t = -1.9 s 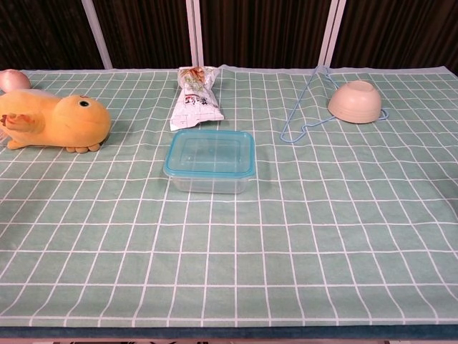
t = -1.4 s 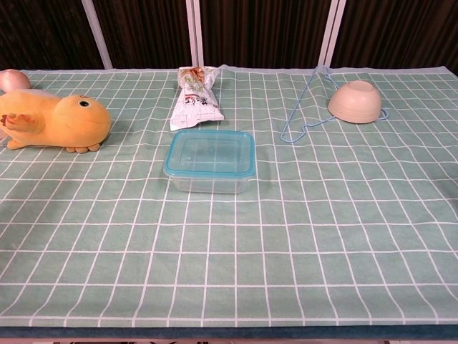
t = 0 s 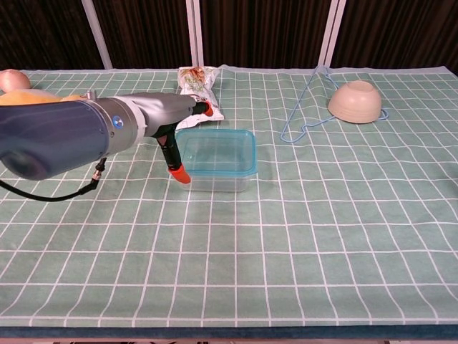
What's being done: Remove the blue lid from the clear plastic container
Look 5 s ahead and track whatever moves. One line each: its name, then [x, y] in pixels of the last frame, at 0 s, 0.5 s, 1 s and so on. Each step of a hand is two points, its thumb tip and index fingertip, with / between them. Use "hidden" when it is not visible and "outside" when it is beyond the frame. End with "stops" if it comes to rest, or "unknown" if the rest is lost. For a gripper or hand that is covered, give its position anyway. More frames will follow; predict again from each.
blue plastic lid: [213, 152] [217, 152] [242, 159] [266, 172] [282, 179] [284, 183] [285, 186] [283, 185] [283, 183] stops
clear plastic container: [213, 162] [216, 162] [241, 169] [264, 182] [280, 189] [283, 194] [283, 196] [282, 196] stops
left robot hand: [189, 181]/[211, 115] [211, 191]/[228, 128] [231, 195]/[260, 135] [249, 209]/[287, 148] [265, 216]/[304, 155] [267, 221]/[306, 160] stops
right robot hand: outside outside outside outside [367, 234]/[349, 133] [318, 229]/[313, 133] [299, 224]/[302, 130] [305, 224]/[310, 131] [313, 219]/[322, 127] [315, 215]/[330, 125] [312, 209]/[333, 120]

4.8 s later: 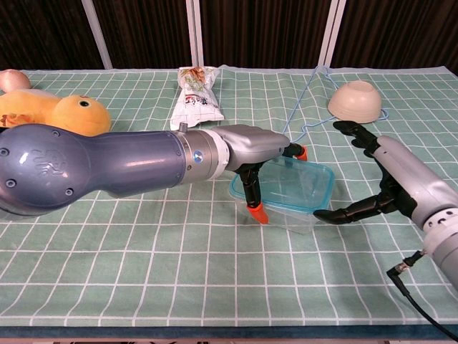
blue plastic lid: [283, 182] [281, 178] [281, 175] [286, 178] [287, 179] [283, 176] [277, 170] [276, 158] [285, 153] [278, 141] [297, 125]
clear plastic container: [281, 194] [280, 192] [280, 194] [284, 198] [284, 199] [280, 196] [273, 190] [272, 183] [276, 188] [279, 186] [281, 204]
left robot hand: [267, 222]/[306, 161] [266, 221]/[304, 160] [266, 222]/[307, 161] [272, 228]/[313, 160] [272, 229]/[314, 158] [266, 227]/[311, 155] [257, 217]/[303, 150] [252, 205]/[300, 138] [245, 209]/[294, 143] [247, 180]/[297, 107] [228, 153]/[276, 77]
right robot hand: [313, 213]/[333, 125] [309, 203]/[332, 113] [303, 185]/[335, 97] [308, 193]/[335, 104] [317, 194]/[330, 130] [319, 177]/[316, 163] [318, 176]/[316, 168] [316, 168]/[315, 160] [318, 163]/[320, 159] [305, 143]/[306, 140] [308, 112]/[310, 109]

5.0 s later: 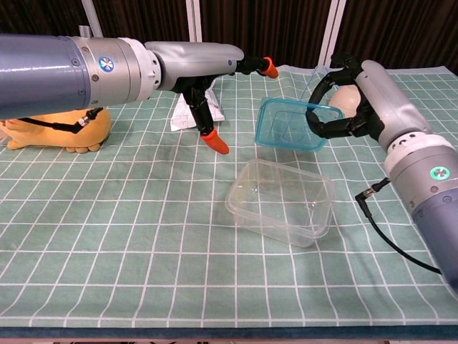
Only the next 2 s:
blue plastic lid: [297, 125] [320, 121] [346, 116] [336, 139] [336, 139]
left robot hand: [228, 153]/[276, 77] [211, 137]/[260, 59] [182, 125]/[230, 44] [131, 128]/[180, 37] outside
right robot hand: [308, 112]/[310, 109] [328, 106]/[329, 104] [365, 72]/[383, 4] [427, 75]/[447, 4] outside

